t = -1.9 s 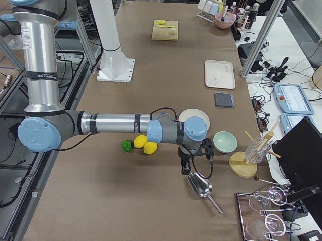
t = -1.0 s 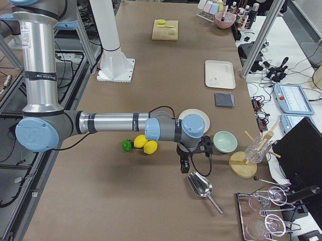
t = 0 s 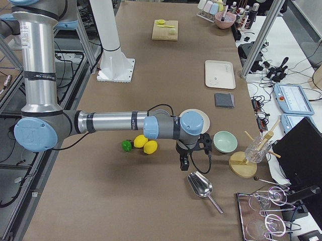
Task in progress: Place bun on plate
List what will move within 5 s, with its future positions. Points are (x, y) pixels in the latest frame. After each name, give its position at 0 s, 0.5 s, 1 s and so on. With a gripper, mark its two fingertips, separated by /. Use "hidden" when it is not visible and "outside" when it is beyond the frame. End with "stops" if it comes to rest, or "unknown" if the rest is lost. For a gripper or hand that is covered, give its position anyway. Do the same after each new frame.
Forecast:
round cream plate: (194, 122) (194, 122) (194, 122) (194, 122) (194, 122) (194, 122) (194, 122) (195, 110) (193, 97) (183, 81) (176, 71)
robot's left gripper: outside outside outside/(183, 1) outside/(183, 1) outside/(183, 1) outside/(183, 1) outside/(183, 1) outside/(183, 1) outside/(184, 1) (182, 9)/(181, 12) (172, 22)/(172, 26)
robot's right gripper: (181, 149)/(183, 167) (182, 148)/(184, 165) (189, 137)/(190, 153) (195, 126)/(195, 139) (195, 131)/(195, 142) (193, 131)/(193, 141) (192, 131)/(193, 138) (194, 131)/(194, 132) (193, 104)/(193, 104) (180, 82)/(179, 83) (173, 78)/(173, 78)

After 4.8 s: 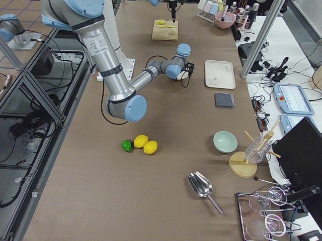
small pale bun: (172, 32) (172, 32) (172, 32) (176, 34) (180, 37) (182, 43) (178, 58) (175, 66) (172, 71) stops
robot's left gripper: (175, 19)/(174, 22) (172, 26)/(171, 29) (173, 29)/(172, 32) (173, 32)/(172, 32) (177, 33)/(177, 34) (183, 43)/(183, 43) (178, 60)/(178, 61) (174, 70)/(174, 71) (172, 72)/(172, 74) (173, 68)/(173, 73) (182, 45)/(181, 51)
robot's right gripper: (174, 79)/(174, 79) (172, 78)/(172, 78) (171, 77)/(171, 79) (174, 72)/(173, 80) (181, 69)/(178, 80) (190, 80)/(187, 91) (194, 101)/(193, 113) (192, 113)/(192, 126) (191, 116)/(191, 129) (191, 117)/(191, 129) (196, 125)/(198, 139)

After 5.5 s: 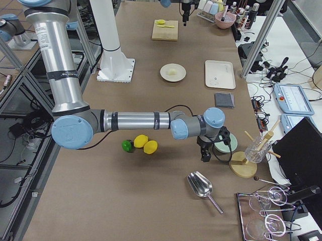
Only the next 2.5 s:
robot's left gripper: (187, 16)/(184, 20) (184, 2)/(181, 5) (181, 3)/(178, 7) stops
robot's right gripper: (199, 146)/(203, 162) (196, 155)/(200, 171) (194, 158)/(197, 175) stops

